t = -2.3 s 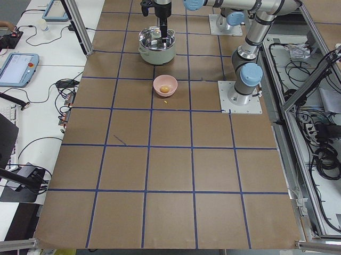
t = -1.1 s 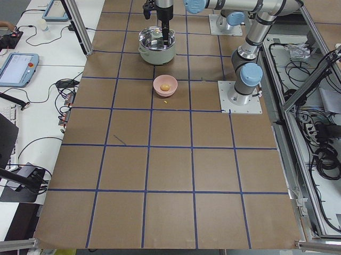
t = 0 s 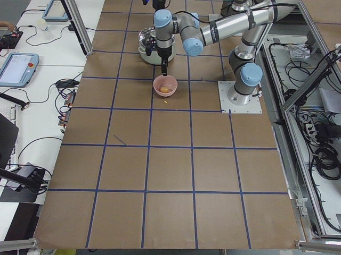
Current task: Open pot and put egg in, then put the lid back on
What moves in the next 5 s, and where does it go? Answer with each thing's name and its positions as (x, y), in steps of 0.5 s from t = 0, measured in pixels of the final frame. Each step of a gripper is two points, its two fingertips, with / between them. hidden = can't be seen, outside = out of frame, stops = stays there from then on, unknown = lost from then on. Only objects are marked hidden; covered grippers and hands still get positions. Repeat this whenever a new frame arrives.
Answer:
glass pot lid: (157, 37) (157, 37) (157, 35) (156, 31) (158, 18) (161, 1) (163, 0) stops
robot's left gripper: (165, 76)/(166, 65) (164, 84)/(165, 74) (163, 87)/(164, 77) (165, 89)/(166, 78) (165, 89)/(167, 79) (166, 90)/(166, 80) (167, 91)/(168, 81) (167, 92)/(167, 82) (165, 93)/(165, 83) (165, 93)/(165, 86) (165, 93)/(165, 87)
robot's right gripper: (155, 30)/(158, 23) (152, 35)/(155, 28) (155, 37)/(157, 31) (157, 34)/(158, 30) (157, 12)/(158, 8) outside outside stops

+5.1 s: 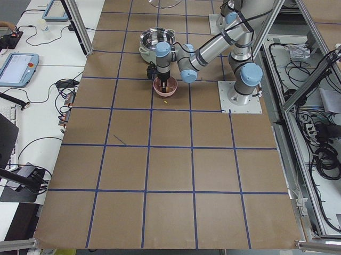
glass pot lid: (164, 0) hidden hidden hidden hidden hidden hidden hidden (164, 15) (160, 24) (157, 33)
brown egg: (165, 88) (162, 73) (159, 57) (156, 44) (156, 44) (156, 44) (155, 48) hidden hidden hidden hidden
robot's left gripper: (164, 93)/(164, 87) (161, 88)/(161, 82) (155, 69)/(156, 63) (153, 46)/(154, 41) (154, 44)/(155, 40) (153, 47)/(155, 43) (152, 46)/(154, 39) (149, 52)/(151, 43) (160, 51)/(160, 41) (162, 45)/(161, 35) (164, 43)/(163, 32)
robot's right gripper: outside outside outside outside outside outside outside outside (162, 10)/(163, 6) (157, 23)/(158, 19) (155, 33)/(155, 29)

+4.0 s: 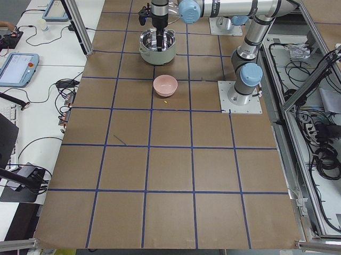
glass pot lid: (164, 15) (160, 24) (157, 33) (156, 36) stops
robot's left gripper: (160, 51)/(160, 41) (162, 45)/(161, 35) (164, 43)/(163, 32) stops
robot's right gripper: (162, 10)/(163, 6) (157, 23)/(158, 19) (155, 33)/(155, 29) (156, 36)/(157, 32) (157, 34)/(157, 30) (157, 34)/(158, 30) (157, 34)/(157, 30) (156, 34)/(157, 30) (156, 34)/(157, 30) (154, 31)/(155, 26) (149, 6)/(151, 1)

